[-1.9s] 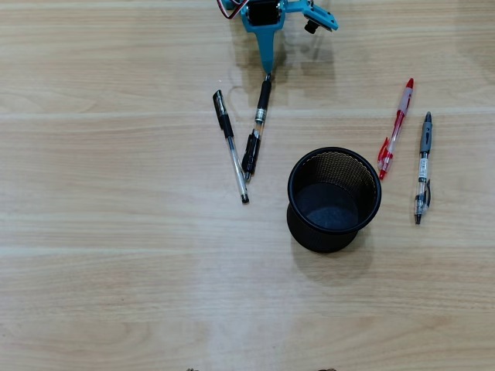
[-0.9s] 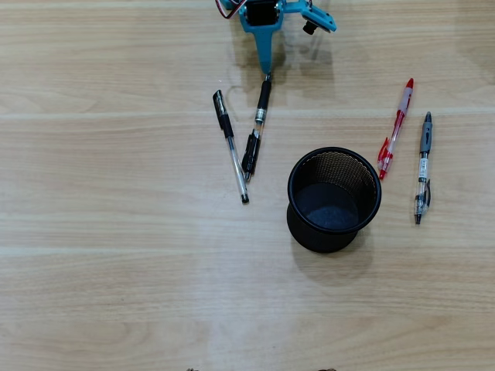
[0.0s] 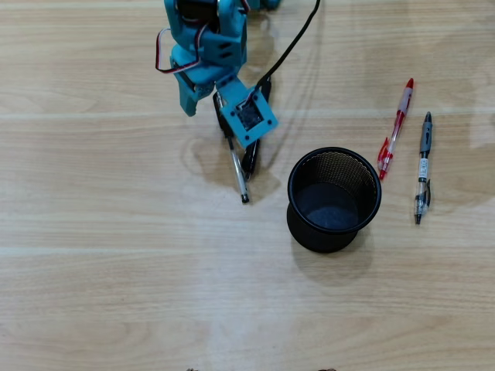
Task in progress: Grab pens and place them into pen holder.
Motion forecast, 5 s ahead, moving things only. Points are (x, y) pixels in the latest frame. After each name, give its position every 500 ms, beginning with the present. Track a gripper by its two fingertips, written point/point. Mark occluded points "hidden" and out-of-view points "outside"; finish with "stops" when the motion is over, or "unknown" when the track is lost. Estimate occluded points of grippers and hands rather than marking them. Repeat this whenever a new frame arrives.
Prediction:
clear pen with black cap: (231, 147) (231, 147) (231, 147) (263, 152) (302, 158) (376, 175) (320, 206) (325, 209) (329, 211) stops
black retractable pen: (258, 128) (258, 128) (258, 128) (270, 120) (285, 111) (285, 111) (285, 111) (285, 111) (285, 111) (287, 111) (317, 111)
gripper: (225, 100)/(205, 115) (242, 103)/(216, 117) (245, 122)/(221, 136) (224, 129)/(220, 131) (281, 171)/(275, 172) (366, 179)/(360, 181) (358, 165)/(335, 173) (270, 64)/(264, 86) (275, 86)/(269, 109) (286, 106)/(285, 110) (310, 100)/(306, 102)

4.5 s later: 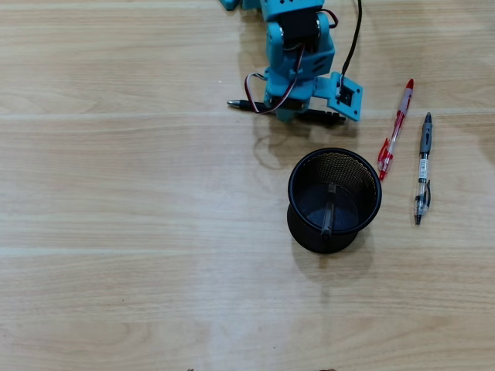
clear pen with black cap: (329, 211) (329, 211) (329, 211) (340, 215) stops
black retractable pen: (287, 111) (319, 111) (342, 161) (330, 200) (325, 211) stops
red pen: (396, 129) (396, 129) (396, 129) (396, 129) (396, 129) (396, 129) (396, 129) (406, 134) (449, 125) (430, 144) (377, 178)
gripper: (287, 106)/(287, 111) (315, 99)/(310, 100) (344, 173)/(337, 175) (345, 178)/(325, 183) (388, 65)/(370, 74) (413, 81)/(387, 83) (418, 109)/(393, 110) (414, 117)/(409, 118) (460, 102)/(454, 104) (365, 166)/(358, 168) (351, 179)/(345, 180)

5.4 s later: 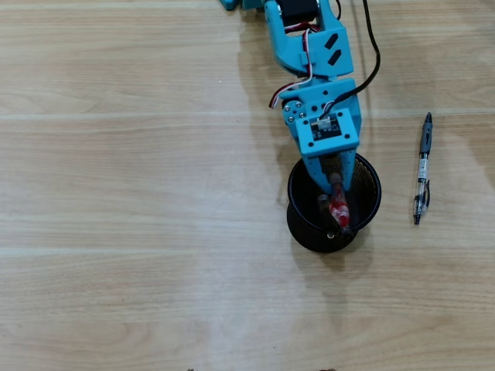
black retractable pen: (325, 211) (323, 211) (321, 210) (320, 210) (320, 210) (320, 210) (320, 210) (317, 209) stops
red pen: (339, 202) (337, 207) (337, 208) (336, 209) (336, 209) (336, 209) (336, 209) (333, 210) stops
grey retractable pen: (423, 168) (423, 168) (423, 168) (423, 168) (443, 154) (467, 138) (393, 170) (375, 206) (421, 208) (452, 188) (452, 188)
gripper: (344, 193)/(338, 195) (368, 170)/(348, 176) (470, 121)/(461, 132) (449, 139)/(435, 145) (438, 155)/(426, 159) (479, 155)/(473, 158) (332, 164)/(327, 165) (360, 201)/(353, 204) (359, 205)/(350, 208) (459, 149)/(450, 158) (452, 162)/(446, 173)

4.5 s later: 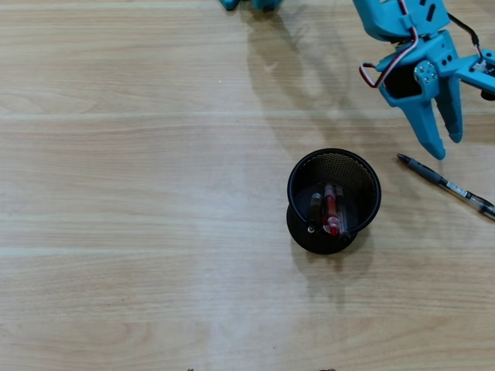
clear pen with black cap: (342, 213) (342, 213) (342, 213) (342, 213) (342, 213) (342, 213) (342, 213) (345, 213) (357, 209) stops
red pen: (331, 210) (331, 210) (331, 210) (331, 210) (331, 210) (331, 210) (331, 210) (334, 210) (346, 210) stops
grey retractable pen: (452, 188) (452, 188) (454, 187) (477, 172) (409, 173) (353, 187) (342, 201) (331, 211) stops
gripper: (459, 149)/(450, 158) (452, 162)/(446, 173) (442, 171)/(436, 182) (449, 170)/(447, 174) (411, 159)/(403, 162) (368, 160)/(360, 163) (356, 199)/(350, 201) (337, 203)/(329, 205) (339, 191)/(326, 195) (273, 68)/(265, 66) (252, 69)/(251, 73)

